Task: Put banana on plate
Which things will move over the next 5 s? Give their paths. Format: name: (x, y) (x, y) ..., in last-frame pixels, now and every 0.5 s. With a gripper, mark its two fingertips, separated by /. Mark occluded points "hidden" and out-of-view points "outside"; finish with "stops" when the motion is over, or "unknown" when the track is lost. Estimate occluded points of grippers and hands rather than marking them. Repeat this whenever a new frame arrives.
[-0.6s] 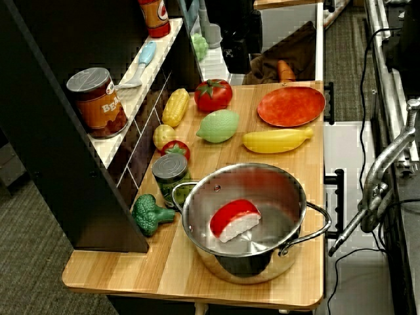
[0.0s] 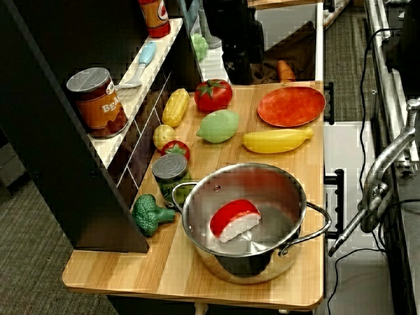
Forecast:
yellow toy banana: (276, 140) (276, 140) (276, 140) (276, 140) (276, 140) (276, 140) (275, 141) (275, 141) (278, 143) (286, 129) (299, 106)
black robot gripper: (243, 84)/(255, 63) (248, 96)/(259, 74) (253, 109)/(262, 85) (253, 118)/(262, 94) (254, 129)/(261, 106) (258, 146)/(264, 122) (259, 154)/(265, 129) (261, 158)/(265, 132) (264, 159)/(267, 134) (273, 145)/(274, 121) (285, 122)/(285, 98)

